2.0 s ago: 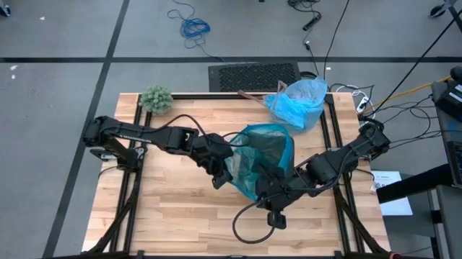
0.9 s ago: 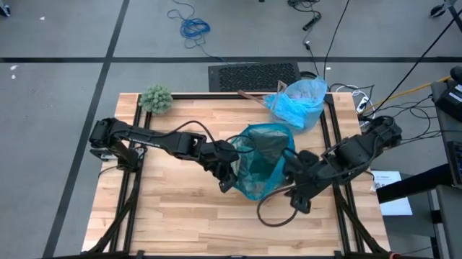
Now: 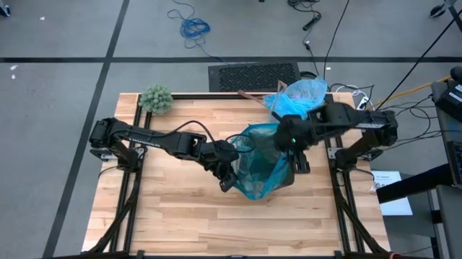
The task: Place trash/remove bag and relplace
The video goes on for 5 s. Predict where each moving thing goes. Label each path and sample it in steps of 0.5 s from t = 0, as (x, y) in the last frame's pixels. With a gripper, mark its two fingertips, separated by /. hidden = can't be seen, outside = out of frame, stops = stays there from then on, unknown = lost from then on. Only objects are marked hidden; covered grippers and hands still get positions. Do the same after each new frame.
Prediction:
robot's left gripper: (237, 179)/(237, 179) (237, 178)/(237, 178) (237, 178)/(237, 178) (237, 178)/(237, 178) (237, 178)/(237, 178) (237, 178)/(237, 178) (237, 179)/(237, 179) (235, 176)/(239, 184) (235, 171)/(238, 180) (230, 172)/(233, 180) (236, 170)/(238, 178)
robot's right gripper: (283, 159)/(281, 146) (280, 165)/(276, 153) (283, 172)/(283, 171) (296, 184)/(296, 184) (297, 188)/(297, 188) (288, 198)/(288, 198) (290, 202)/(293, 195) (289, 203)/(292, 191) (282, 184)/(284, 174) (283, 178)/(285, 167) (283, 176)/(285, 165)

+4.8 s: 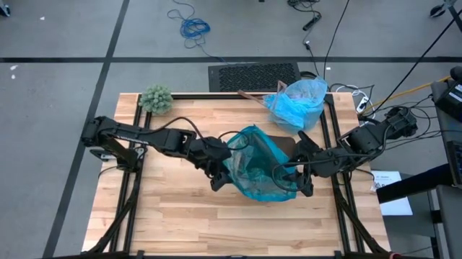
teal trash bag: (258, 165) (258, 165) (258, 165) (260, 164) (259, 163) (247, 166) stops
dark brown trash bin: (266, 163) (266, 163) (265, 164) (264, 164) (262, 165) (252, 168) (250, 169) stops
robot's left gripper: (228, 173)/(232, 181) (248, 157)/(250, 164) (252, 164)/(252, 164) (246, 171)/(246, 171) (243, 171)/(243, 171) (231, 168)/(231, 168) (225, 170)/(225, 170) (225, 170)/(225, 170) (225, 169)/(225, 169) (227, 170)/(227, 172) (227, 172)/(228, 178)
robot's right gripper: (283, 178)/(285, 167) (281, 168)/(284, 157) (285, 150)/(287, 148) (287, 136)/(287, 136) (296, 143)/(296, 143) (283, 151)/(283, 151) (287, 152)/(287, 152) (285, 160)/(285, 160) (280, 171)/(281, 171) (285, 174)/(290, 169) (270, 184)/(269, 177)

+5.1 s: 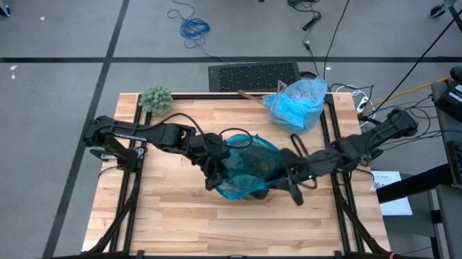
robot's left gripper: (227, 172)/(228, 178) (226, 172)/(228, 178) (226, 171)/(228, 177) (227, 169)/(228, 175) (225, 168)/(227, 174) (225, 171)/(227, 177) (236, 145)/(238, 150) (236, 138)/(236, 139) (231, 131)/(231, 131) (231, 139)/(231, 139) (216, 128)/(216, 128)
robot's right gripper: (266, 186)/(265, 181) (264, 198)/(264, 198) (262, 185)/(262, 185) (259, 206)/(259, 206) (260, 209)/(260, 209) (262, 205)/(262, 205) (260, 151)/(260, 151) (256, 135)/(256, 135) stops

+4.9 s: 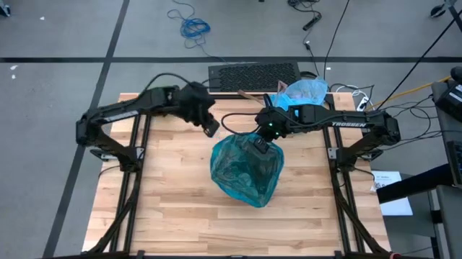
robot's left gripper: (219, 124)/(219, 124) (221, 150)/(221, 150) (219, 163)/(219, 163) (215, 154)/(215, 154) (214, 177)/(214, 177) (216, 182)/(216, 182) stops
robot's right gripper: (257, 133)/(257, 133) (257, 133)/(257, 133) (257, 133)/(257, 133) (256, 129)/(256, 129) (264, 116)/(264, 116) (283, 139)/(283, 139) (278, 150)/(278, 150) (278, 150)/(278, 150) (285, 148)/(285, 148) (288, 161)/(288, 161) (282, 162)/(282, 162)

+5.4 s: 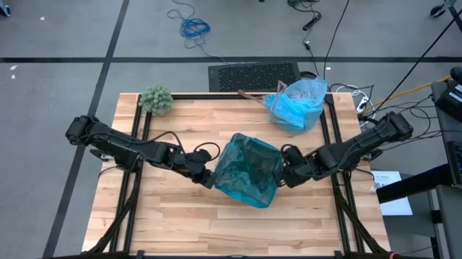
robot's left gripper: (216, 182)/(216, 182) (215, 182)/(215, 182) (211, 179)/(211, 179) (212, 184)/(212, 184) (212, 185)/(212, 185) (211, 185)/(211, 185) (211, 186)/(211, 186) (211, 186)/(211, 186) (207, 180)/(207, 180) (200, 157)/(200, 157) (210, 156)/(210, 156)
robot's right gripper: (282, 172)/(282, 172) (283, 170)/(283, 170) (248, 153)/(248, 153) (239, 169)/(239, 169) (237, 167)/(237, 167) (242, 174)/(242, 174) stops

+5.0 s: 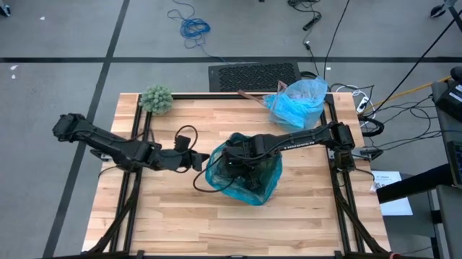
robot's left gripper: (210, 156)/(210, 156) (215, 150)/(215, 150) (225, 158)/(225, 158) (228, 159)/(228, 159) (228, 159)/(228, 159) (227, 159)/(227, 159) (227, 159)/(227, 159) (227, 159)/(227, 159) (226, 159)/(226, 159) (220, 153)/(220, 153) (222, 162)/(222, 162)
robot's right gripper: (240, 174)/(240, 174) (240, 174)/(240, 174) (240, 174)/(240, 174) (242, 173)/(242, 173) (243, 169)/(243, 169) (244, 173)/(244, 173) (237, 163)/(237, 163) (245, 160)/(245, 160) (244, 162)/(244, 162) (251, 175)/(251, 175) (243, 168)/(243, 168)

